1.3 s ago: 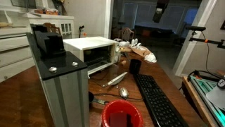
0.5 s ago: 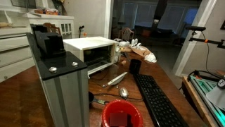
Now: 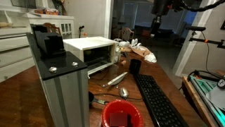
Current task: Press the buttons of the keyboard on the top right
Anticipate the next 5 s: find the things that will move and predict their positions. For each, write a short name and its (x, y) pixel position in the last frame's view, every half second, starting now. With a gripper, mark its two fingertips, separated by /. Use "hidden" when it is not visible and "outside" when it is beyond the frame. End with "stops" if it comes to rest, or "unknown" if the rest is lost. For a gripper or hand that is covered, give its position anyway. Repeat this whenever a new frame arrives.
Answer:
gripper: (150, 41)/(150, 42) (145, 51)/(145, 51) (145, 55)/(145, 55) (146, 58)/(146, 58) (146, 65)/(146, 65) (145, 71)/(145, 71) (143, 74)/(143, 74) (142, 75)/(142, 75) (139, 73)/(139, 73) (139, 74)/(139, 74) (138, 75)/(138, 75)

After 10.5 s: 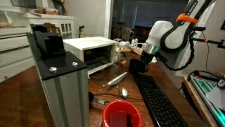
gripper: (137, 76)/(137, 76) (137, 76)/(137, 76) (137, 75)/(137, 75) (137, 72)/(137, 72) (138, 71)/(138, 71) (138, 71)/(138, 71) (139, 72)/(139, 73) (139, 74)/(139, 74) (139, 75)/(139, 75) stops

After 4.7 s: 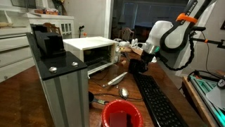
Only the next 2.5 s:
gripper: (137, 75)/(138, 76) (138, 76)/(138, 76) (137, 75)/(137, 75) (139, 72)/(139, 72) (144, 65)/(145, 68) (155, 56)/(156, 60)

